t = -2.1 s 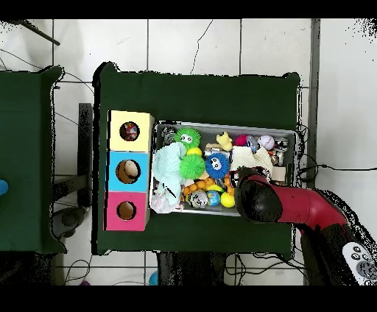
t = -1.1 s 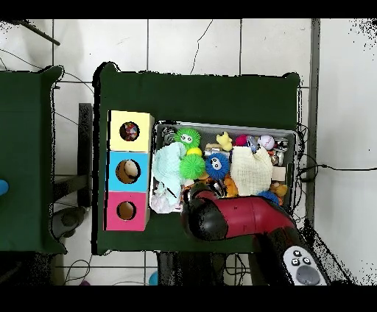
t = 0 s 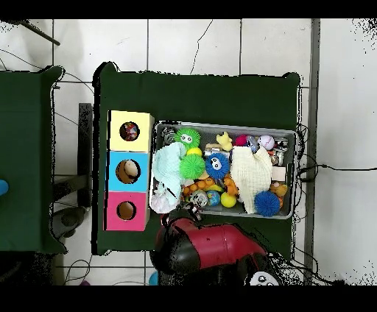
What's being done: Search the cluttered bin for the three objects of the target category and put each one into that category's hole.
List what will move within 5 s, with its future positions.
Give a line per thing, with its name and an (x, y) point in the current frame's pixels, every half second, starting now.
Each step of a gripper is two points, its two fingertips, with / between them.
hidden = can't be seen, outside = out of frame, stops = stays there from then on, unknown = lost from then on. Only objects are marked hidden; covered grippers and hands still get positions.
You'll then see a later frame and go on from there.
gripper: (182, 204)/(182, 204) (173, 205)/(173, 205) (165, 219)/(165, 219) (155, 231)/(166, 227) (153, 235)/(164, 232) (150, 237)/(161, 233) (151, 240)/(161, 236) (152, 243)/(163, 240) (150, 240)/(161, 236) (151, 237)/(161, 234) (150, 232)/(161, 229)

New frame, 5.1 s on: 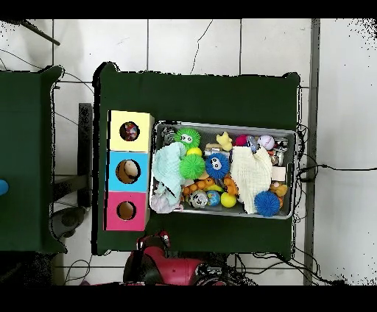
gripper: (150, 231)/(161, 228) (150, 224)/(160, 221) (149, 225)/(159, 222) (148, 222)/(159, 219) (149, 225)/(160, 222) (152, 225)/(163, 222) (153, 220)/(164, 217) (159, 207)/(172, 205) (165, 191)/(177, 189) (165, 182)/(177, 179) (161, 184)/(172, 182)

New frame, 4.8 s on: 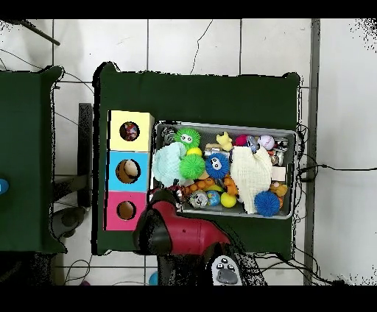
gripper: (164, 182)/(175, 179) (159, 185)/(171, 183) (157, 185)/(168, 183) (156, 186)/(168, 184) (157, 192)/(167, 189) (156, 195)/(167, 193) (157, 199)/(168, 196) (159, 204)/(170, 201) (162, 203)/(168, 202) (166, 202)/(166, 202) (164, 208)/(164, 208)

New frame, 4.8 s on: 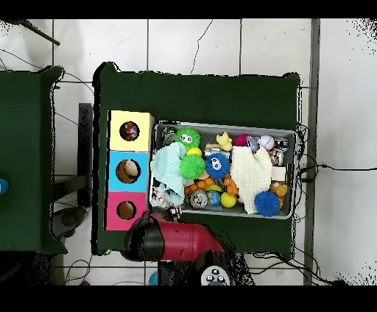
white and pink patterned cloth: (166, 201) (168, 204) (168, 190) (166, 168) (151, 152) (131, 150) (130, 150) (122, 151) (111, 152) (114, 144) (119, 136)
gripper: (164, 208)/(164, 208) (162, 213)/(162, 213) (162, 200)/(162, 200) (162, 179)/(162, 179) (143, 163)/(143, 163) (125, 162)/(125, 162) (125, 161)/(125, 161) (115, 163)/(115, 163) (105, 163)/(105, 163) (104, 155)/(104, 155) (112, 149)/(112, 149)

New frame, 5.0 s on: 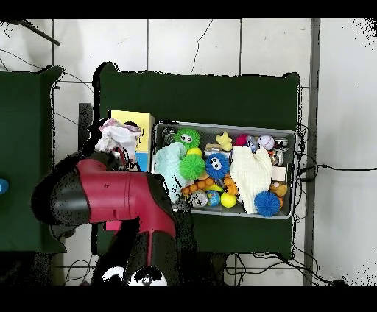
white and pink patterned cloth: (119, 136) (130, 131) (133, 126) (134, 126) (131, 127) (126, 128) (122, 133) (122, 135) (125, 133) (124, 136) (121, 139)
gripper: (112, 149)/(112, 149) (124, 143)/(124, 143) (126, 136)/(126, 136) (127, 138)/(127, 138) (124, 138)/(124, 138) (119, 139)/(119, 139) (114, 145)/(114, 145) (115, 146)/(115, 146) (119, 143)/(119, 143) (117, 146)/(117, 146) (113, 149)/(113, 149)

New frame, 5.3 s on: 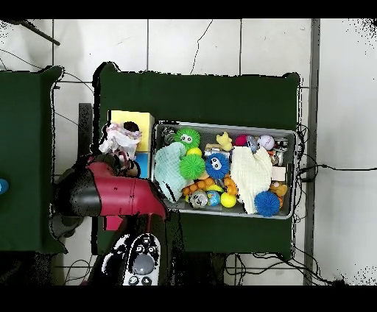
white and pink patterned cloth: (121, 139) (121, 137) (125, 126) (126, 123) (128, 119) (130, 118) (131, 119) (133, 121) (135, 125) (136, 131) (136, 134)
blue plastic cup: (2, 187) (2, 187) (2, 187) (2, 187) (2, 187) (2, 187) (2, 187) (2, 187) (4, 185) (11, 182) (17, 181)
gripper: (115, 150)/(115, 150) (115, 146)/(115, 146) (119, 137)/(119, 137) (119, 135)/(119, 135) (122, 129)/(122, 129) (124, 129)/(124, 129) (125, 129)/(125, 129) (126, 130)/(126, 130) (129, 140)/(129, 140) (129, 145)/(129, 145) (127, 143)/(127, 143)

